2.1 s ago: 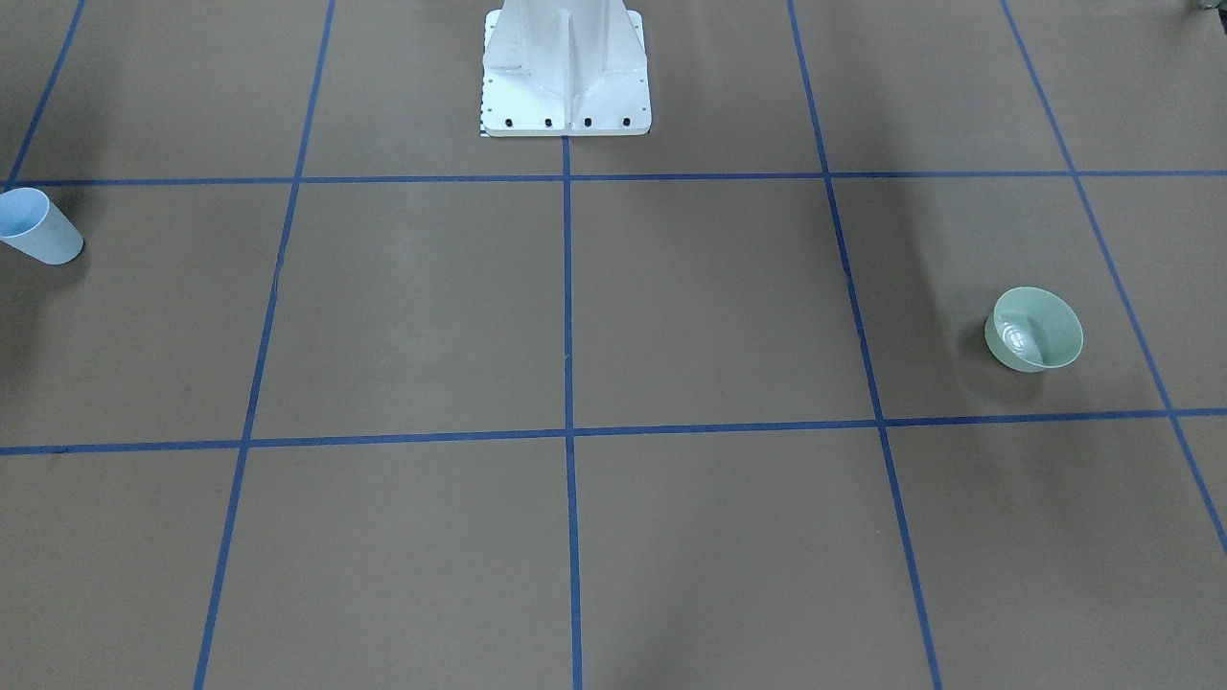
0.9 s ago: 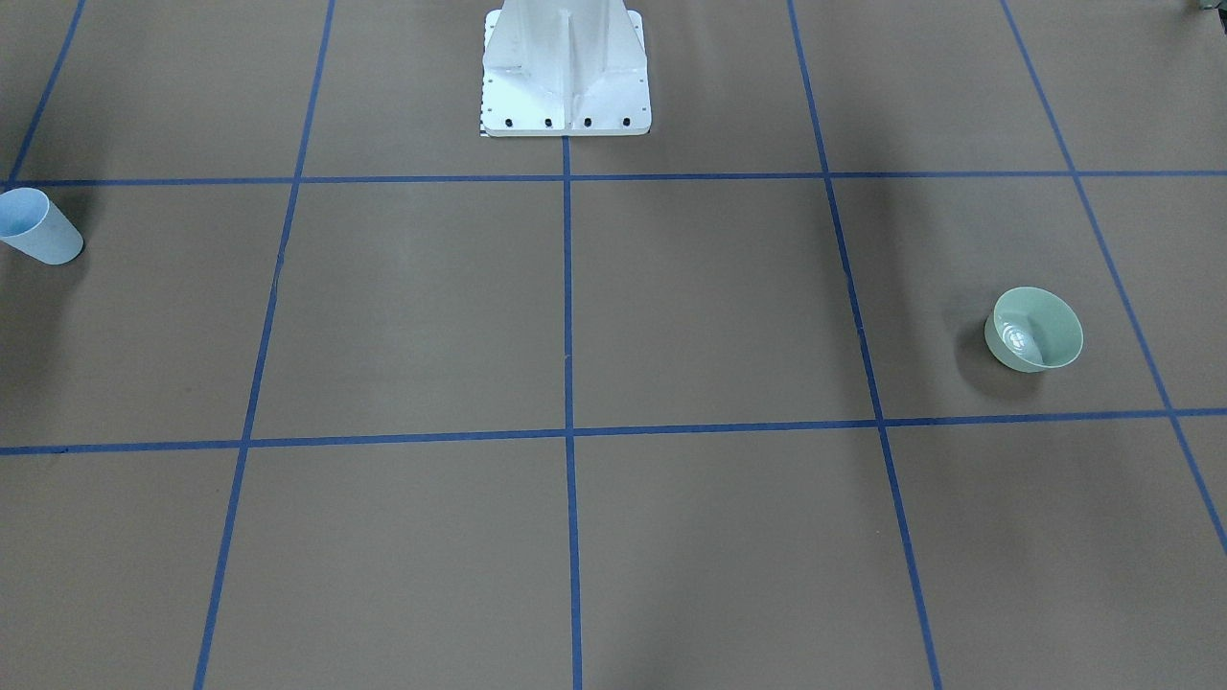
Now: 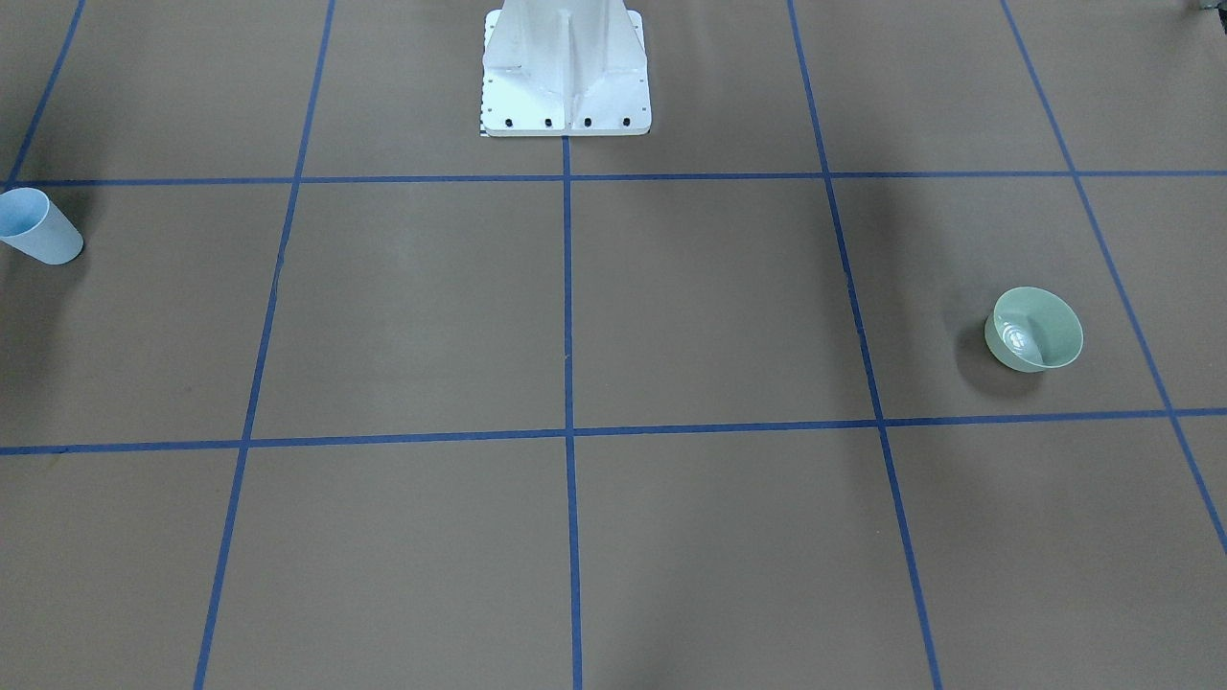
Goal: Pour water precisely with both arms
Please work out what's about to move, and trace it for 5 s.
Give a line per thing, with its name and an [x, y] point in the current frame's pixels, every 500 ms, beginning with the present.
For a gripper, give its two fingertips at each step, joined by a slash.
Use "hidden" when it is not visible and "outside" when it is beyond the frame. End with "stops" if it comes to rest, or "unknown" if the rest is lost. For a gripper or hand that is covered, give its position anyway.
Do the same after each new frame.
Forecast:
pale green bowl: [1033, 330] [1033, 330] [1033, 330] [1033, 330] [1027, 330] [958, 336] [858, 335] [702, 317] [623, 311] [558, 307] [558, 307]
robot's left gripper: outside [1211, 318]/[1139, 296] [1145, 332]/[1081, 317] [1096, 340]/[1050, 331] [1065, 341]/[1060, 340] [1024, 354]/[1023, 354] [912, 348]/[910, 347] [719, 323]/[718, 322] [606, 311]/[605, 310] [604, 316]/[599, 315] [646, 310]/[586, 298]

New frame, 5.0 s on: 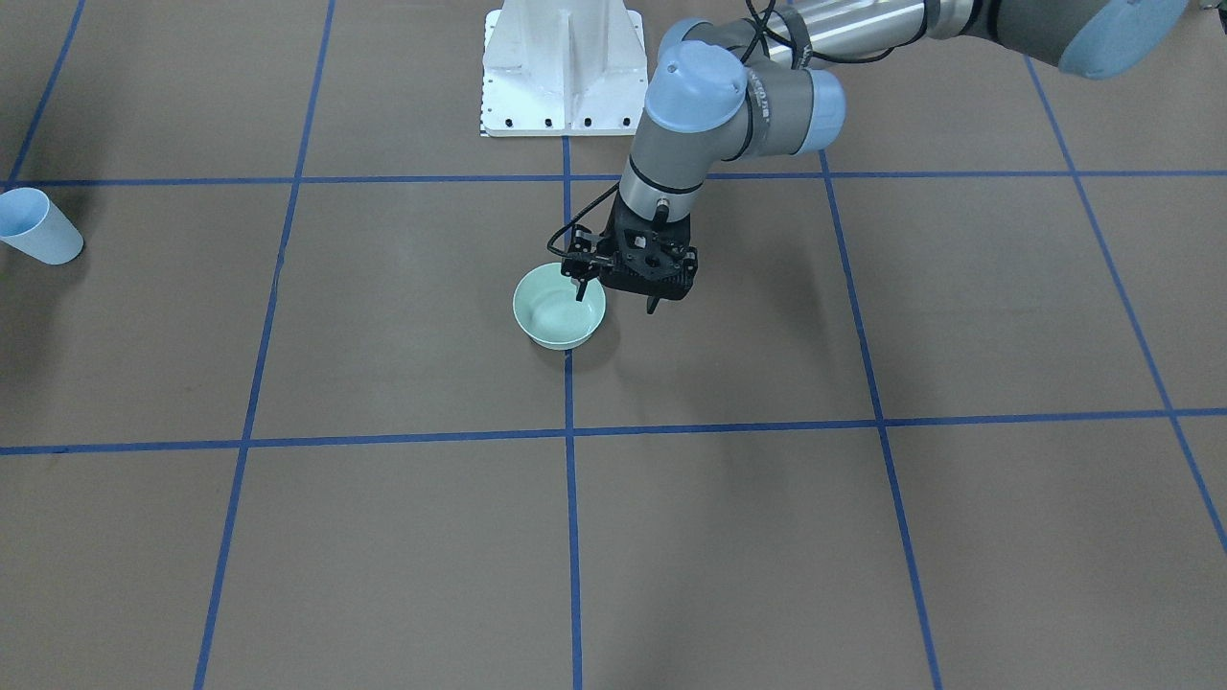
robot's left gripper: [642, 311]/[583, 300] [796, 279]/[722, 259] [1063, 303]/[977, 276] outside/[1210, 273] outside stops
robot's right gripper: outside outside outside [11, 154]/outside [82, 189]/[16, 163] [111, 225]/[62, 189] [77, 238]/[35, 200] [68, 228]/[30, 186] [65, 219]/[29, 176] [69, 217]/[34, 174] [64, 230]/[29, 188]

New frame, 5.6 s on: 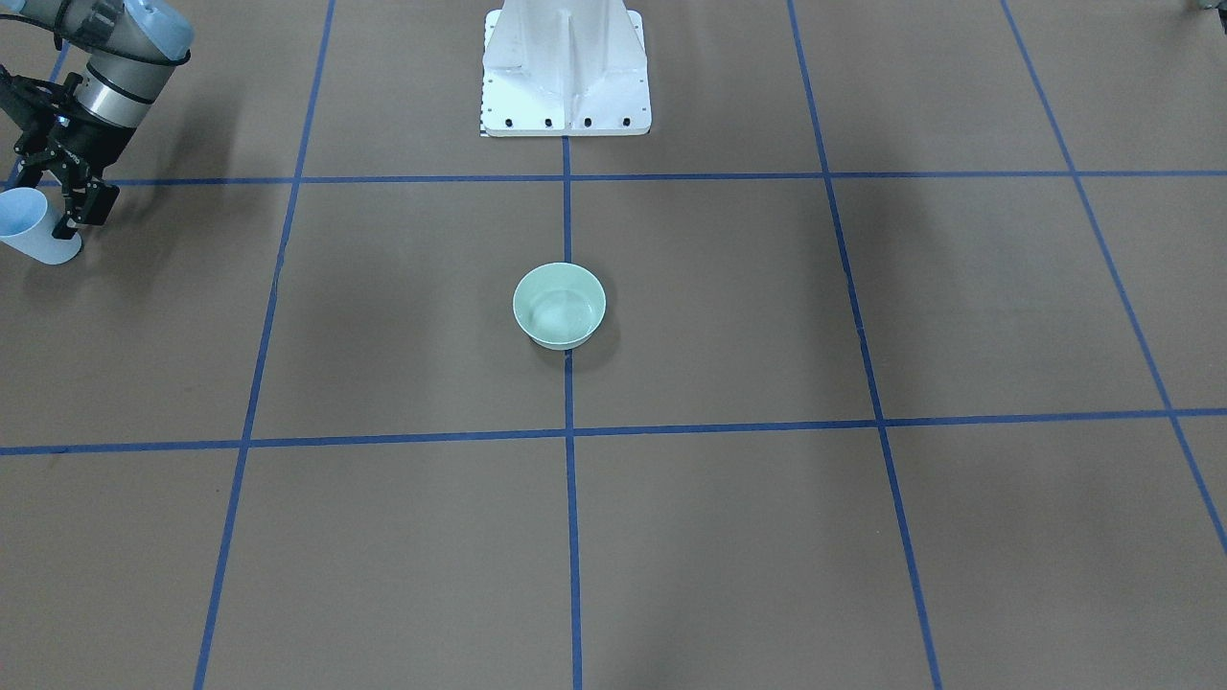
light blue cup: [38, 226] [29, 227] [19, 228] [12, 228] hidden hidden hidden hidden [104, 343] [259, 318] [356, 299]
robot's right gripper: [55, 238]/[19, 195] [41, 242]/[6, 198] [20, 254]/outside [2, 261]/outside outside outside outside [67, 384]/[5, 359] [184, 364]/[113, 366] [312, 339]/[248, 359] [440, 287]/[391, 319]

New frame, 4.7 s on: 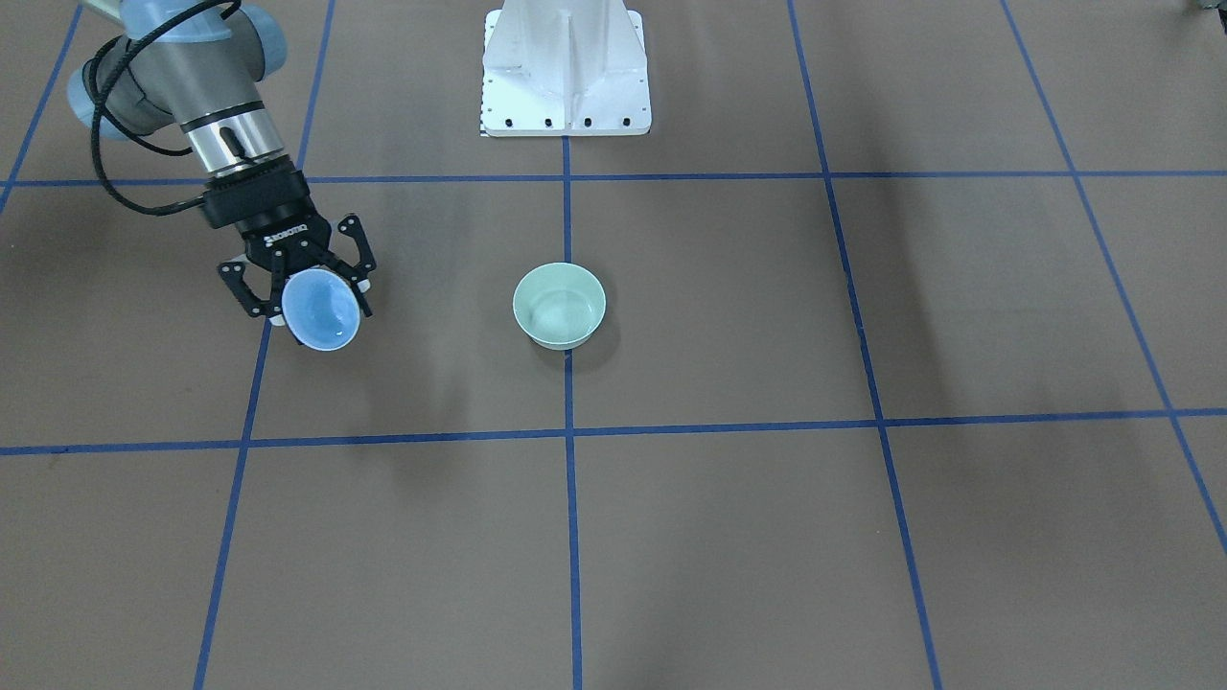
light blue cup: [320, 309] [380, 293] [440, 278] [500, 263] [512, 253] [517, 245] [522, 238] [525, 232] [528, 227] [536, 228] [533, 240]
robot's right gripper: [371, 318]/[313, 343] [473, 275]/[429, 309] [516, 265]/[478, 299] [525, 269]/[488, 301] [529, 261]/[492, 290] [531, 250]/[494, 279] [535, 239]/[498, 268] [537, 227]/[500, 256] [539, 223]/[501, 252] [553, 227]/[513, 256] [562, 241]/[518, 271]

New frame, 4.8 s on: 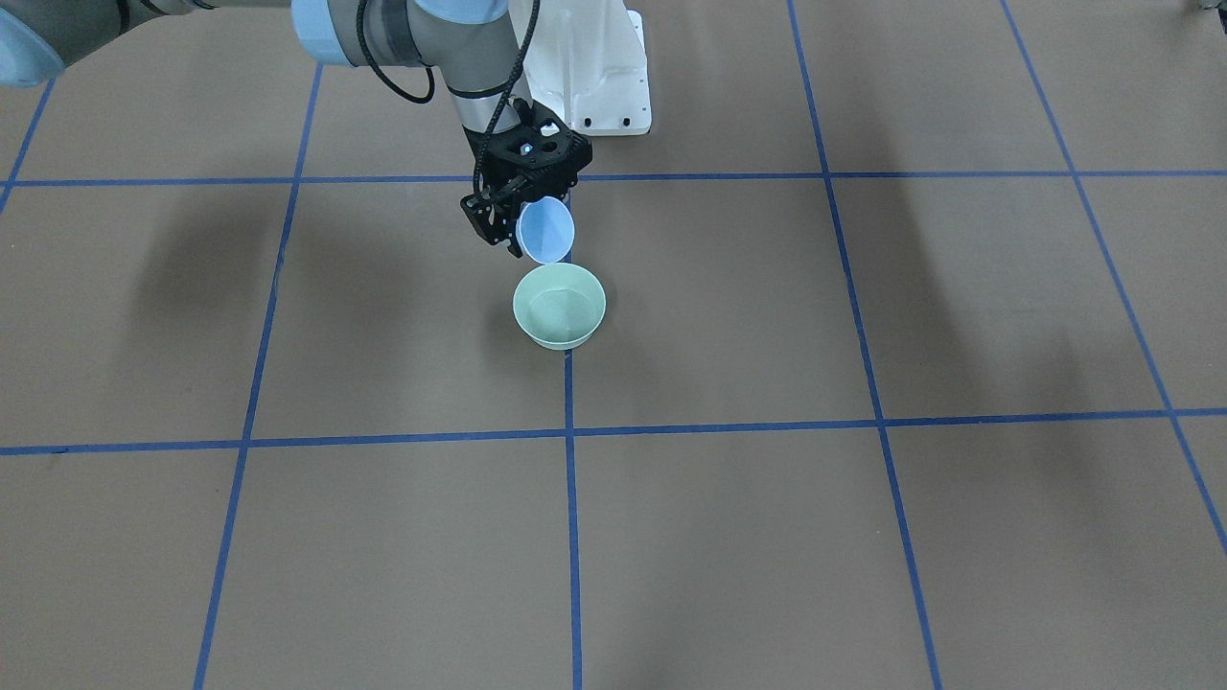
light blue cup: [543, 230] [514, 260] [409, 284] [292, 308] [175, 331] [95, 356] [84, 366] [107, 370] [122, 377] stops
robot's right gripper: [563, 233]/[521, 264] [545, 266]/[493, 291] [476, 290]/[417, 308] [347, 344]/[282, 349] [210, 370]/[146, 361] [104, 384]/[44, 372] [106, 400]/[48, 388] [129, 400]/[71, 389] [147, 409]/[81, 396] [141, 402]/[63, 389] [100, 403]/[13, 392]

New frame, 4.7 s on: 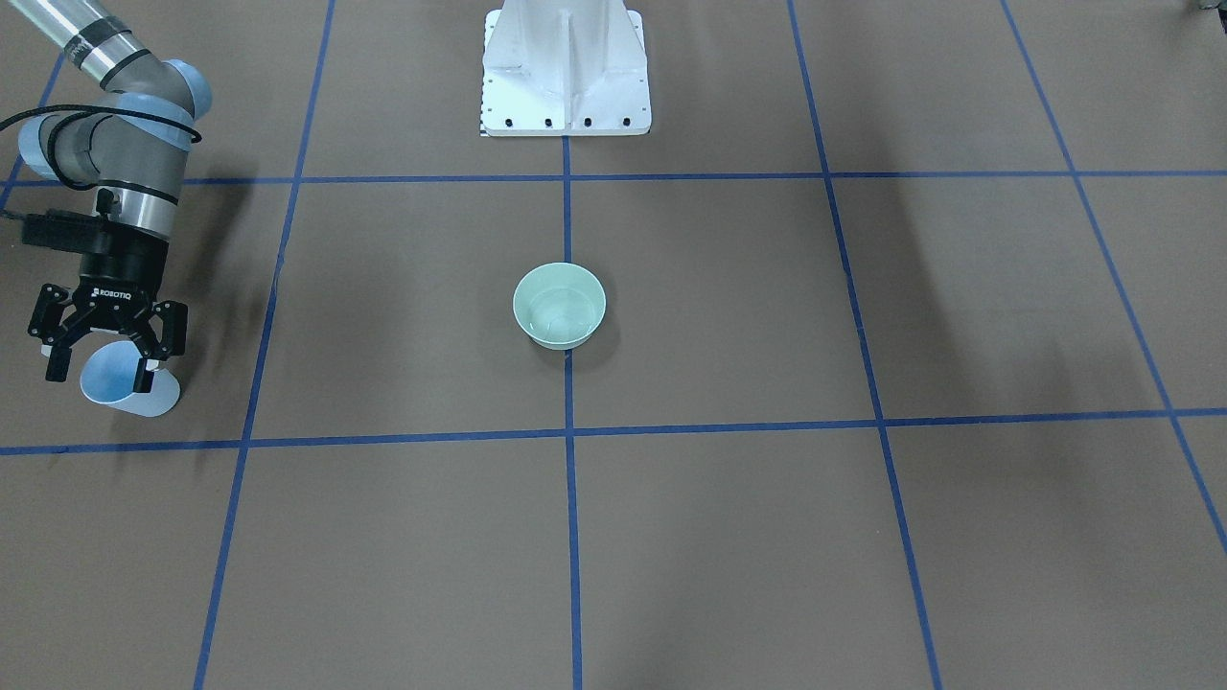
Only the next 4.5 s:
robot's left gripper: outside outside outside outside [1224, 282]/[1149, 268] [1049, 306]/[979, 291] [895, 314]/[831, 288] [769, 307]/[704, 298] [658, 288]/[592, 289] [626, 302]/[566, 304]
robot's right gripper: [126, 396]/[45, 384] [85, 416]/outside [9, 422]/outside outside outside outside outside stops

